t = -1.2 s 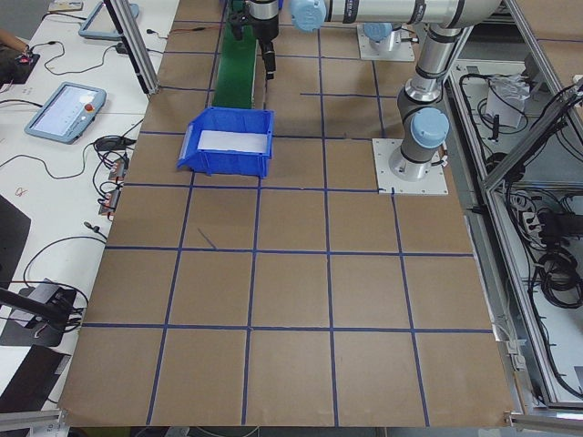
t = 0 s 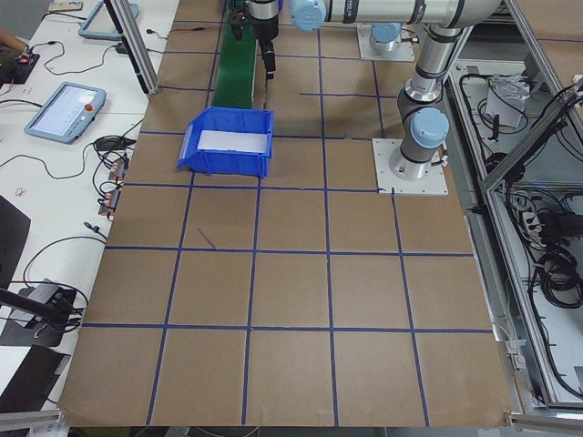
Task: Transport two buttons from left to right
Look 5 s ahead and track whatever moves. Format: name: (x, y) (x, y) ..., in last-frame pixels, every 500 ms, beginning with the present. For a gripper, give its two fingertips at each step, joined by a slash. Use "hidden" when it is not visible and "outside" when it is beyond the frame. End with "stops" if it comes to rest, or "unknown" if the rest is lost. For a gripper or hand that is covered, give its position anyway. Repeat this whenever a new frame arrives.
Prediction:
robot's right gripper: (253, 11)/(235, 9) (250, 15)/(232, 13) (250, 15)/(232, 13) (250, 16)/(232, 14) (250, 16)/(232, 14) (250, 16)/(232, 14) (250, 16)/(232, 14) (245, 15)/(234, 14) outside outside outside

